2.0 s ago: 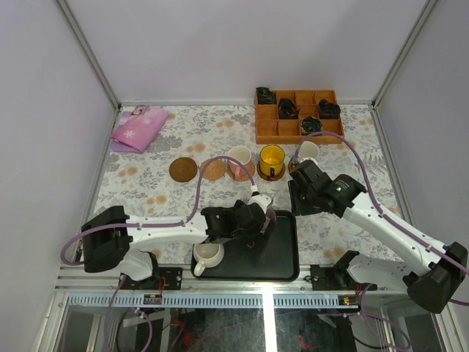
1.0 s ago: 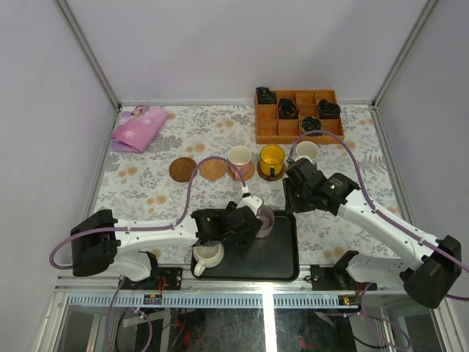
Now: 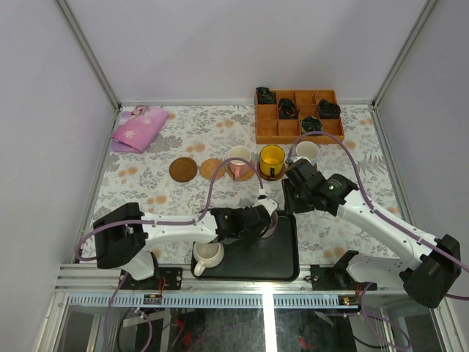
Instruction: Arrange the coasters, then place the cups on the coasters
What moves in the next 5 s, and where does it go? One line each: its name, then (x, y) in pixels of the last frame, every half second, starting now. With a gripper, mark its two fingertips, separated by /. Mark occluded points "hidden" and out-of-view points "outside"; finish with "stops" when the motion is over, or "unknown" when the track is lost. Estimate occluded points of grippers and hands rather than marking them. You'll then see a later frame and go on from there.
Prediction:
purple mug with black handle: (265, 222) (250, 201) (235, 180) (211, 161) (207, 156) (209, 155) (211, 155) (211, 157) (210, 162) stops
robot's left gripper: (251, 232)/(255, 236) (250, 231)/(252, 232) (231, 201)/(234, 203) (194, 171)/(197, 171) (200, 170)/(203, 169) (207, 166)/(209, 166) (209, 167)/(212, 167) (209, 168)/(212, 168) (207, 173)/(210, 173) stops
robot's right gripper: (286, 208)/(295, 207) (286, 208)/(296, 206) (284, 193)/(292, 191) (285, 167)/(295, 167) (288, 160)/(297, 160) (285, 160)/(294, 161) (284, 161)/(293, 161) (283, 162)/(291, 162) stops

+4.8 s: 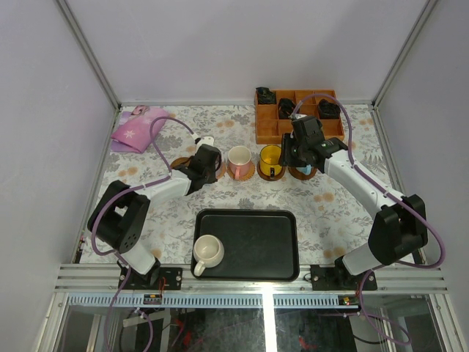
cream mug: (208, 253) (208, 253) (208, 253) (208, 253) (208, 253) (208, 253) (208, 253) hidden hidden (212, 224) (202, 190)
robot's left gripper: (206, 174)/(210, 174) (205, 174)/(211, 174) (204, 175)/(212, 175) (197, 175)/(216, 175) (182, 181)/(208, 179) (193, 233)/(220, 235) (186, 259)/(215, 261) (192, 263)/(209, 265) (208, 260)/(211, 261) (211, 241)/(215, 241) (199, 209)/(202, 208)

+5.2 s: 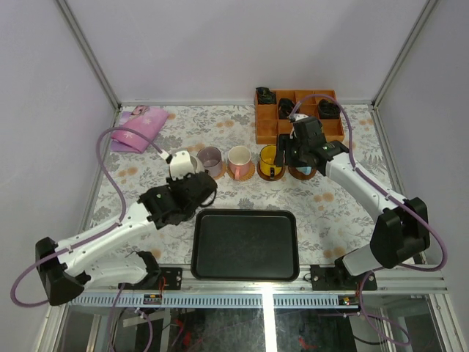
cream mug: (191, 170) (173, 151) (175, 155) (180, 162) stops
robot's left gripper: (190, 187)/(193, 187) (174, 159)/(178, 158) (174, 165)/(177, 165) (176, 176)/(179, 176) (177, 175)/(180, 175) (177, 173)/(180, 173) (171, 172)/(180, 172) (168, 173)/(178, 173) (164, 174)/(175, 174) (155, 163)/(178, 161) (126, 150)/(151, 136)
robot's right gripper: (275, 162)/(291, 161) (280, 142)/(296, 142) (290, 136)/(306, 138) (291, 143)/(306, 145) (290, 148)/(305, 150) (289, 149)/(304, 151) (287, 151)/(302, 152) (286, 152)/(300, 154) (285, 151)/(299, 153) (288, 147)/(305, 149) (330, 134)/(352, 142)

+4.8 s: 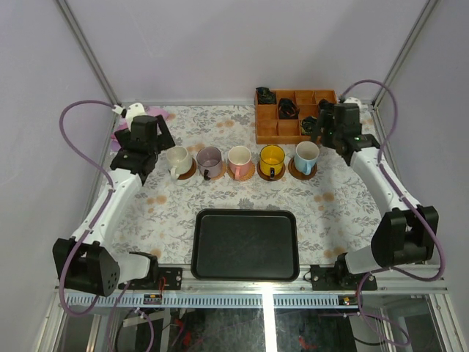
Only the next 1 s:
robot's left gripper: (137, 148)/(163, 137) (107, 152)/(129, 133) (110, 157)/(132, 138)
robot's right gripper: (313, 135)/(333, 141) (346, 138)/(372, 149) (355, 146)/(382, 159)

